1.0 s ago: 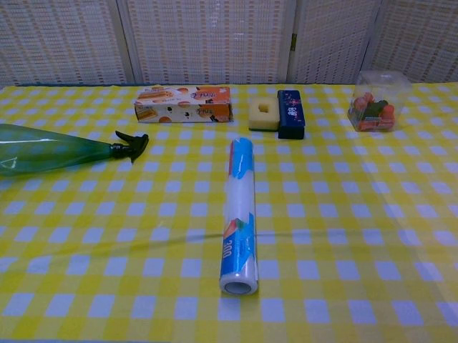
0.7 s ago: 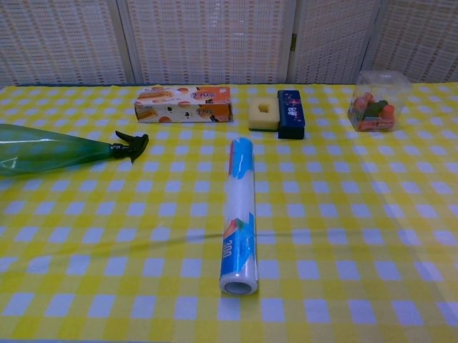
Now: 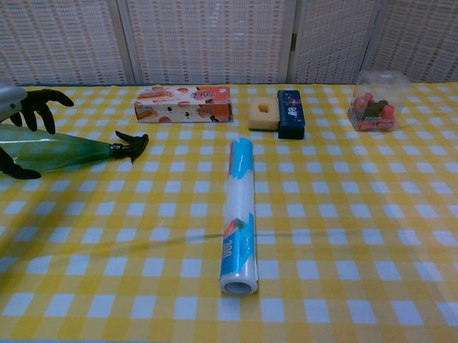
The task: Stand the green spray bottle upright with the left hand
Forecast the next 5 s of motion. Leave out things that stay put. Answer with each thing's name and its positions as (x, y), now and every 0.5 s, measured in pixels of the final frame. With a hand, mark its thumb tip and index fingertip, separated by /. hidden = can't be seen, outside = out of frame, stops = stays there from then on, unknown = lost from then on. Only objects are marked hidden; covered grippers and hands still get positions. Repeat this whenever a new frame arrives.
green spray bottle: (52, 150) (52, 150) (52, 150) (50, 149) (43, 142) (43, 125) (45, 96) (18, 103) (13, 107) (13, 109) (9, 113)
left robot hand: (39, 176)/(72, 104) (57, 173)/(65, 140) (79, 156)/(84, 123) (81, 160)/(86, 129) (78, 159)/(85, 135) (76, 136)/(82, 113) (63, 93)/(62, 64) outside outside outside outside

